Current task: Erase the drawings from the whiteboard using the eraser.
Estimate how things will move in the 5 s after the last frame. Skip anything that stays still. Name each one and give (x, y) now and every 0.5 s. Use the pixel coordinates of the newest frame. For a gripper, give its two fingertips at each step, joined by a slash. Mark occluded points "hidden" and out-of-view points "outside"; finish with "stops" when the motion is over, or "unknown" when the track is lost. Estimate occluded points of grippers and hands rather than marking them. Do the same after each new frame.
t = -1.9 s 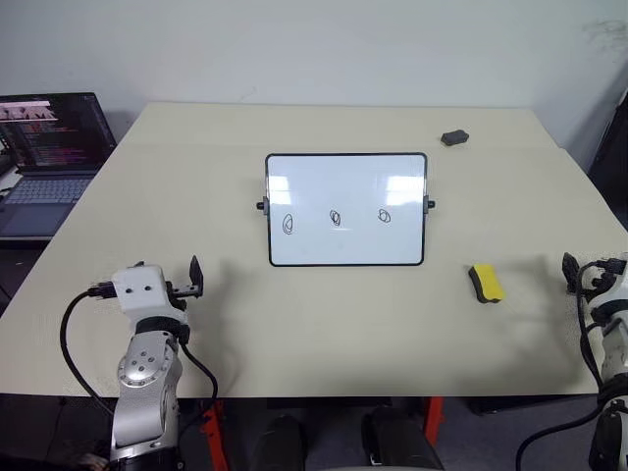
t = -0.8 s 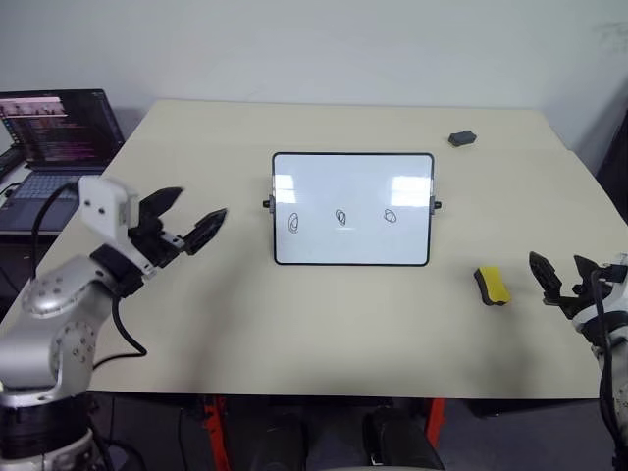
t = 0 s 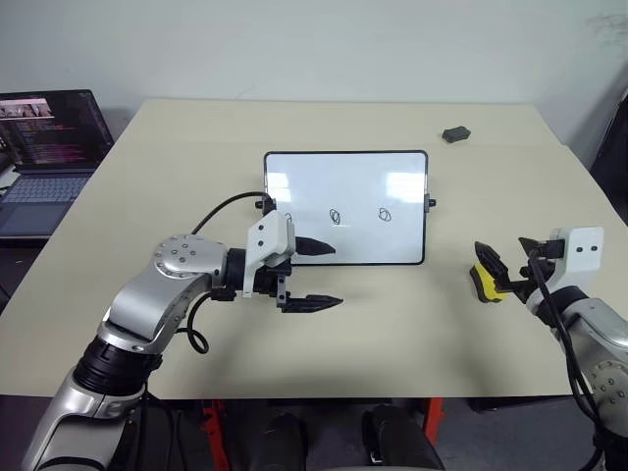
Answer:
yellow and black eraser: (486, 283) (486, 283) (486, 283) (486, 283) (487, 264) (432, 218) (394, 191) hidden hidden hidden hidden
left gripper: (336, 250)/(343, 300) (350, 252)/(355, 302) (348, 253)/(353, 302) (346, 254)/(351, 302) (320, 242)/(336, 282) (300, 231)/(324, 267) (284, 231)/(311, 264) (253, 238)/(283, 268) (222, 246)/(255, 272) stops
right gripper: (476, 241)/(519, 237) (466, 265)/(507, 260) (467, 266)/(503, 260) (467, 267)/(499, 260) (469, 251)/(497, 247) (413, 208)/(438, 201) (359, 189)/(381, 177) (322, 202)/(339, 188) (285, 215)/(298, 198) (282, 217)/(294, 198) (283, 233)/(291, 214)

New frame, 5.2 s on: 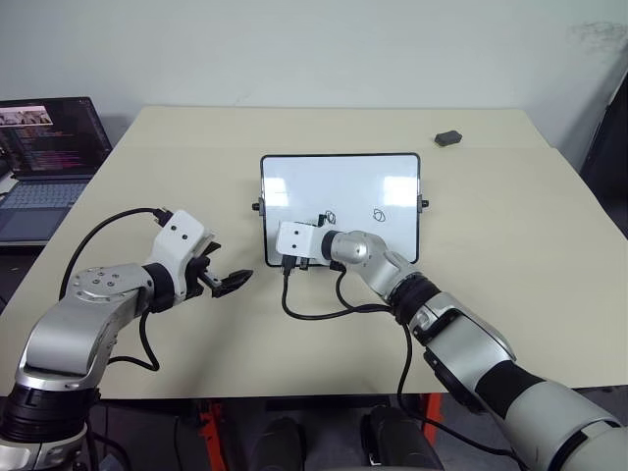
yellow and black eraser: hidden hidden hidden hidden (294, 207) (339, 256) (378, 251) (353, 216) (338, 219) (335, 225) (328, 198)
left gripper: (222, 245)/(253, 271) (221, 247)/(253, 273) (221, 250)/(252, 275) (221, 250)/(252, 275) (222, 250)/(253, 275) (230, 243)/(264, 266) (245, 233)/(277, 257) (256, 238)/(286, 265) stops
right gripper: (282, 244)/(287, 225) (279, 211)/(289, 192) (276, 232)/(283, 211) (275, 239)/(281, 220) (279, 211)/(287, 191) (317, 257)/(330, 238) (357, 250)/(371, 232) (335, 216)/(348, 198) (322, 220)/(335, 203) (318, 226)/(331, 209) (313, 200)/(326, 184)

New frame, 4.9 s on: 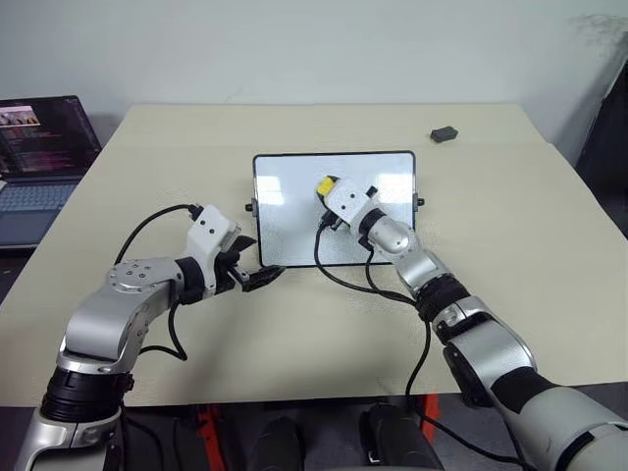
yellow and black eraser: (331, 190) (318, 231) (377, 213) (405, 263) (406, 254) (398, 232) (391, 211) (388, 224) (388, 236) (383, 192) (394, 236)
left gripper: (257, 240)/(286, 267) (257, 239)/(286, 266) (272, 225)/(301, 250) (284, 223)/(312, 250) (298, 222)/(323, 252) (305, 221)/(328, 252) (311, 220)/(334, 251) (308, 221)/(331, 252) (305, 223)/(329, 253) stops
right gripper: (316, 191)/(330, 176) (302, 233)/(313, 216) (353, 207)/(370, 190) (383, 256)/(399, 242) (384, 247)/(401, 233) (379, 226)/(395, 213) (373, 205)/(390, 192) (371, 219)/(388, 207) (371, 232)/(389, 220) (368, 187)/(387, 176) (381, 231)/(398, 220)

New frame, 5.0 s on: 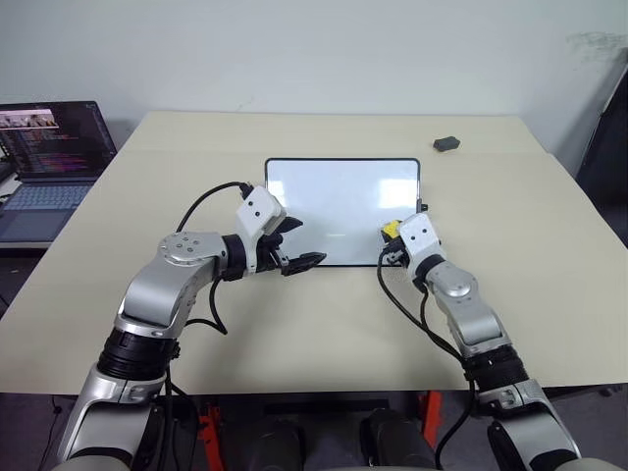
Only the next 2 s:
yellow and black eraser: (394, 236) (408, 228) (476, 266) (487, 274) (486, 276)
left gripper: (303, 223)/(327, 254) (302, 221)/(326, 254) (346, 235)/(359, 279) (378, 249)/(382, 300) (365, 252)/(372, 300)
right gripper: (381, 231)/(398, 220) (388, 222)/(409, 209) (458, 255)/(483, 248) (470, 261)/(495, 253) (466, 242)/(506, 240)

